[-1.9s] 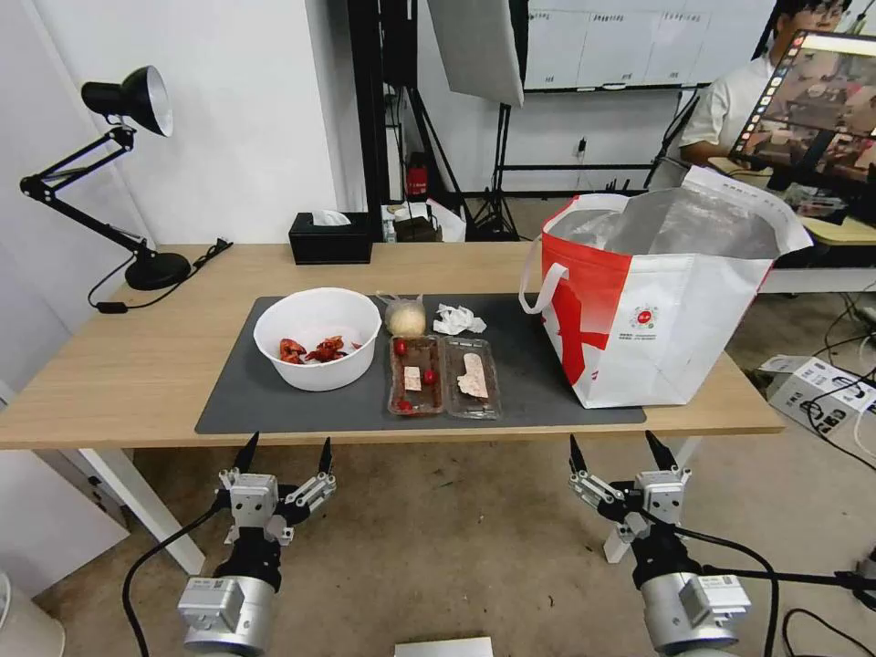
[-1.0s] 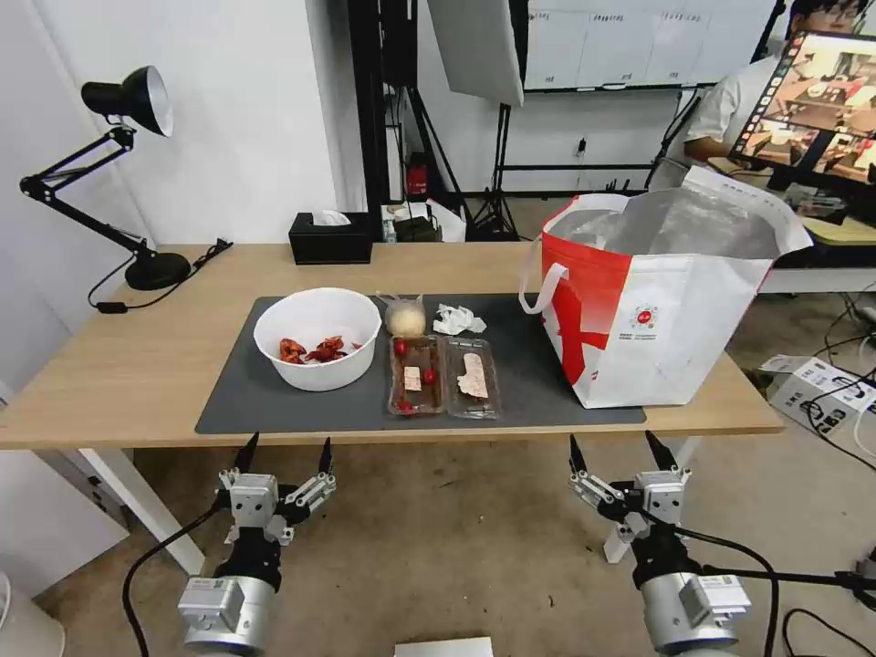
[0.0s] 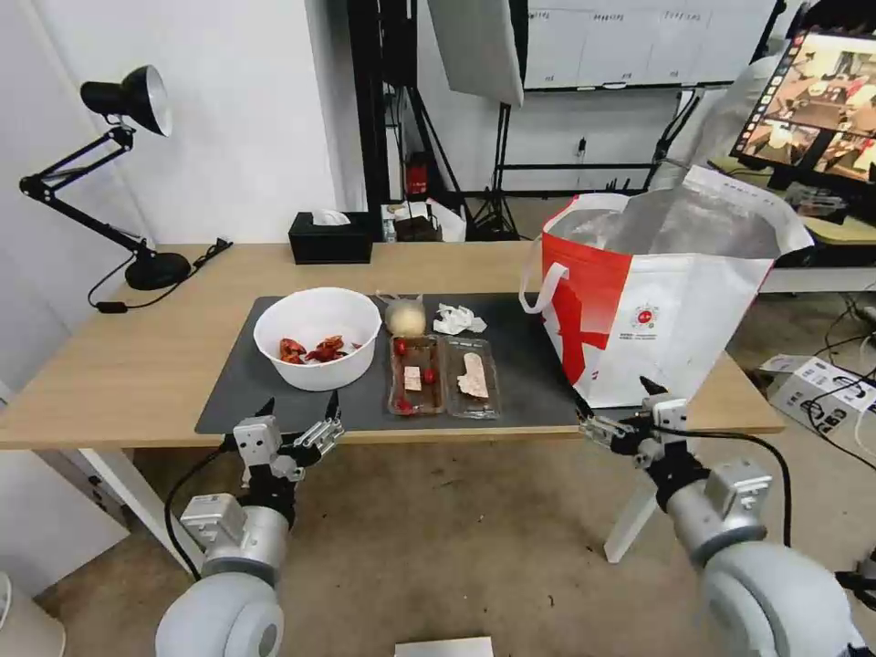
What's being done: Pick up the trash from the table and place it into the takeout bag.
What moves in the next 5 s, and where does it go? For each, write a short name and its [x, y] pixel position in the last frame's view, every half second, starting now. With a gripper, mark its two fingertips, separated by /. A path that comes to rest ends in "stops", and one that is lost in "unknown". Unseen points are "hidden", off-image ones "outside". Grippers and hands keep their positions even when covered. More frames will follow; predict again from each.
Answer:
robot's left gripper: [271, 403]/[337, 394] [278, 405]/[342, 396] [274, 407]/[339, 398] [261, 417]/[326, 407] [256, 422]/[321, 411] [254, 429]/[319, 418] [249, 432]/[314, 421] stops
robot's right gripper: [643, 383]/[576, 395] [635, 378]/[569, 390] [592, 374]/[539, 364] [489, 411]/[472, 363] [477, 416]/[457, 367] [470, 427]/[450, 378] [464, 421]/[444, 372] stops

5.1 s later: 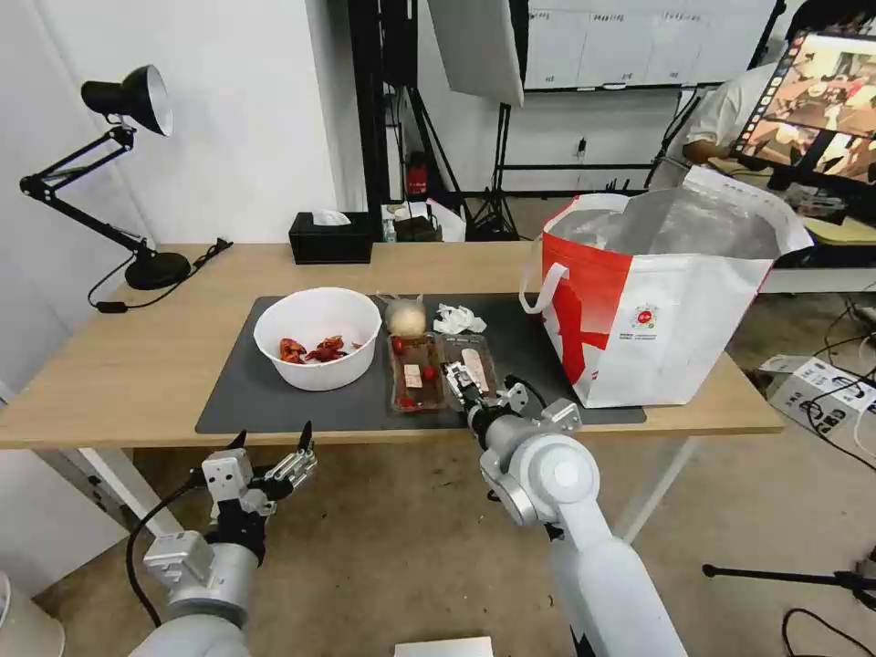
clear plastic clamshell food container: [443, 372] [446, 365] [437, 360] [428, 361] [425, 363] [422, 365] stops
robot's left gripper: [243, 436]/[311, 424] [243, 437]/[311, 425] [237, 438]/[306, 426] [231, 441]/[301, 428] [227, 440]/[297, 428] [230, 438]/[300, 425] [221, 434]/[292, 421] [228, 432]/[298, 419] [232, 432]/[301, 420] [239, 429]/[307, 417] [291, 404]/[344, 392]
robot's right gripper: [463, 414]/[442, 366] [480, 394]/[452, 353] [485, 363]/[452, 325] [448, 363]/[421, 321] [426, 380]/[396, 338] [458, 293]/[408, 285] [409, 300]/[389, 313] [402, 332]/[401, 332] [403, 343]/[403, 343] [402, 341]/[401, 341] [399, 334]/[399, 334]

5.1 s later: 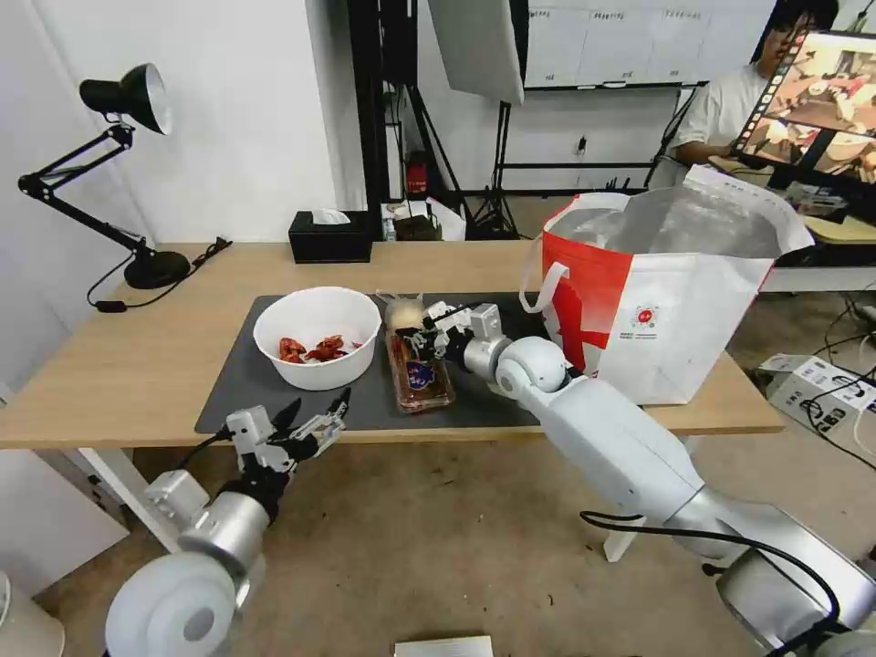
clear plastic clamshell food container: [420, 371] [420, 371] [420, 371] [420, 371] [420, 371] [420, 371] [420, 371] [420, 368] [421, 360] [422, 352] [407, 322]
robot's left gripper: [299, 404]/[349, 390] [344, 400]/[377, 375] [367, 394]/[399, 368] [379, 393]/[412, 367] [386, 395]/[420, 370] [392, 398]/[427, 374] [398, 394]/[430, 373] [404, 386]/[415, 378] [406, 380]/[406, 380] [410, 370]/[410, 370] [389, 334]/[389, 334]
robot's right gripper: [398, 333]/[398, 333] [393, 331]/[393, 331] [399, 332]/[399, 332] [398, 332]/[398, 332] [404, 332]/[403, 332] [403, 331]/[403, 331] [405, 331]/[405, 331] [406, 333]/[405, 333] [409, 336]/[408, 336] [432, 290]/[432, 290] [517, 297]/[516, 297]

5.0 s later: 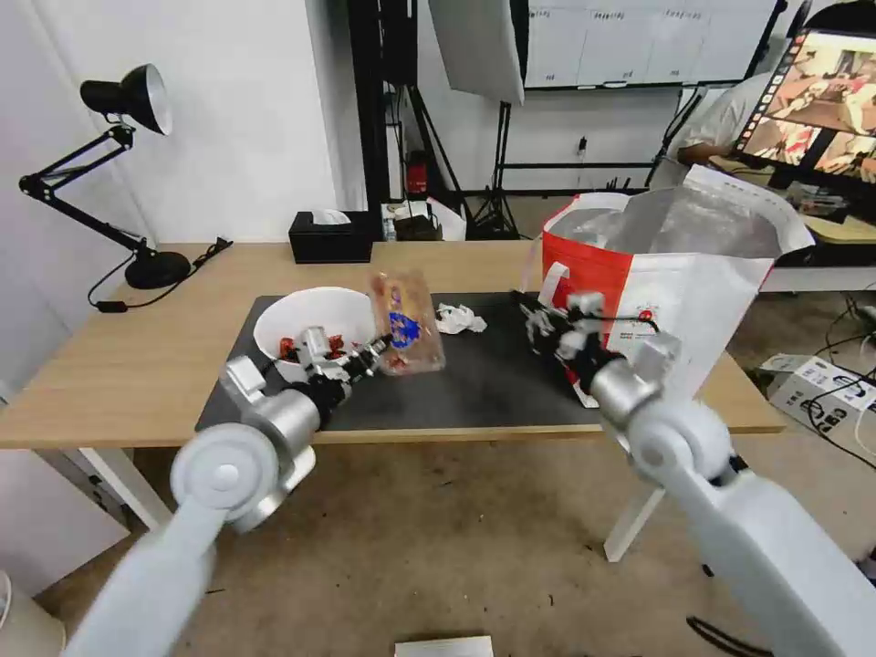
clear plastic clamshell food container: [407, 322] [391, 233] [479, 155] [599, 140] [646, 170] [669, 194] hidden hidden hidden hidden hidden
robot's left gripper: [389, 334]/[389, 334] [377, 252]/[377, 252] [486, 170]/[487, 170] [600, 177]/[600, 177] [631, 193]/[631, 193] [639, 207]/[667, 215] [560, 151]/[630, 163] [349, 230]/[413, 246] [263, 317]/[334, 326] [232, 401]/[308, 405] [256, 440]/[326, 449]
robot's right gripper: [517, 297]/[516, 297] [564, 351]/[551, 355] [618, 417]/[566, 428] [621, 439]/[558, 453] [616, 440]/[554, 455] [616, 438]/[554, 453] [615, 431]/[552, 446] [614, 416]/[549, 430] [622, 403]/[554, 418] [619, 410]/[552, 420] [606, 434]/[544, 445]

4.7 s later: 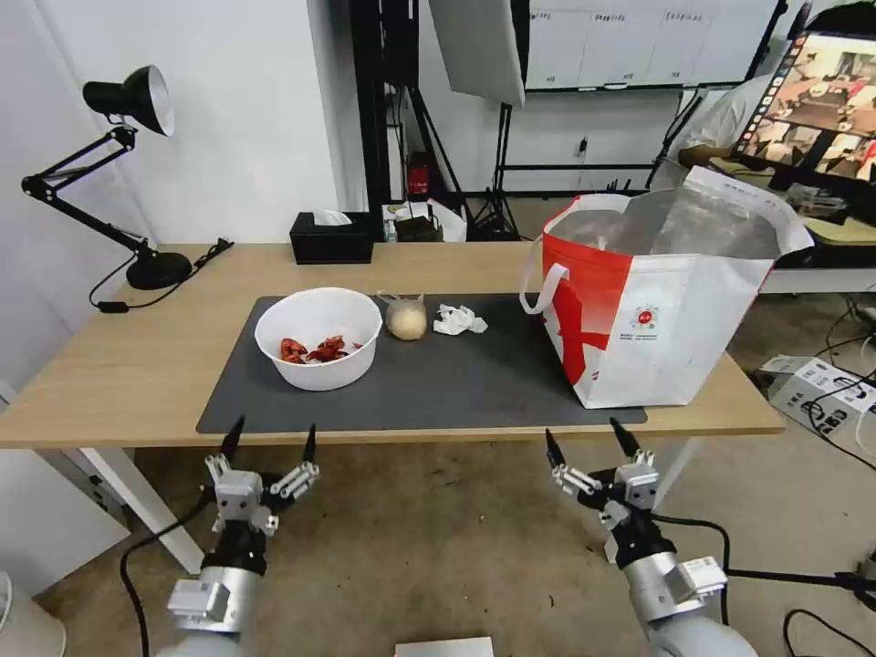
crumpled white tissue: [458, 320] [458, 320] [458, 320] [458, 320] [458, 320] [458, 320] [458, 320] [458, 320] [458, 318] [505, 280] [564, 233]
robot's left gripper: [242, 424]/[315, 430] [261, 446]/[330, 455] [266, 446]/[333, 456] [263, 445]/[331, 455] [253, 444]/[321, 452] [253, 451]/[322, 459] [254, 451]/[322, 459] [257, 451]/[325, 460] [252, 451]/[322, 459] stops
robot's right gripper: [612, 424]/[548, 435] [604, 436]/[543, 447] [593, 435]/[533, 447] [547, 388]/[489, 409] [500, 333]/[446, 351] [501, 287]/[450, 294] [489, 306]/[443, 311] [483, 315]/[438, 321] [475, 317]/[452, 320] [461, 306]/[461, 306] [477, 268]/[477, 269]

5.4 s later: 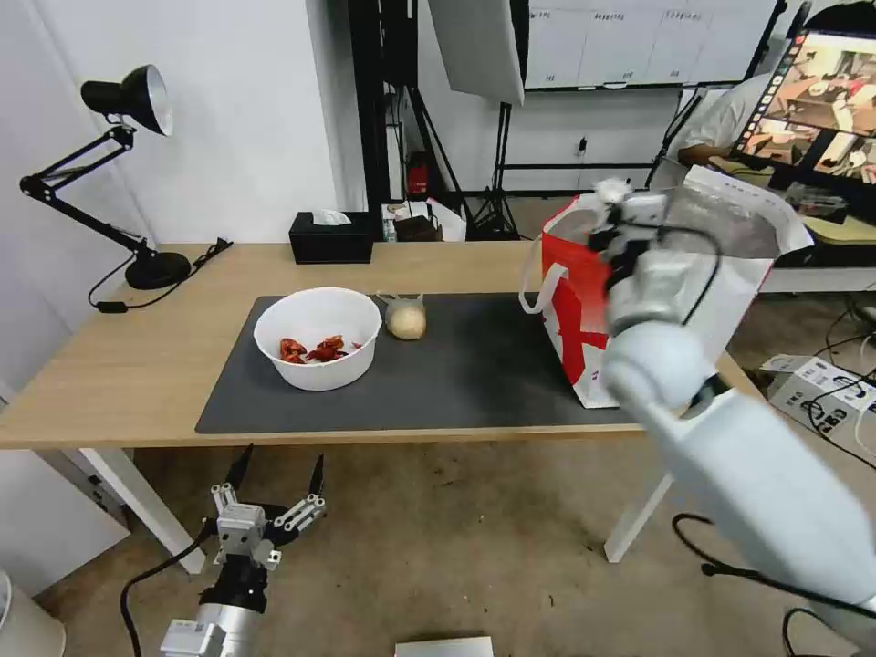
robot's left gripper: [250, 450]/[323, 458] [258, 453]/[330, 462] [261, 451]/[333, 457] [256, 445]/[328, 451] [259, 440]/[330, 446] [263, 446]/[333, 452] [269, 460]/[338, 467] [270, 463]/[338, 470] [268, 462]/[336, 469] [268, 465]/[335, 471] [262, 465]/[330, 470]
robot's right gripper: [618, 185]/[618, 185] [652, 205]/[641, 205] [663, 208]/[613, 208] [627, 190]/[560, 188] [571, 271]/[513, 286] [578, 382]/[523, 403] [564, 436]/[511, 455] [553, 422]/[500, 442] [508, 351]/[454, 370] [482, 312]/[432, 324] [476, 294]/[429, 303]

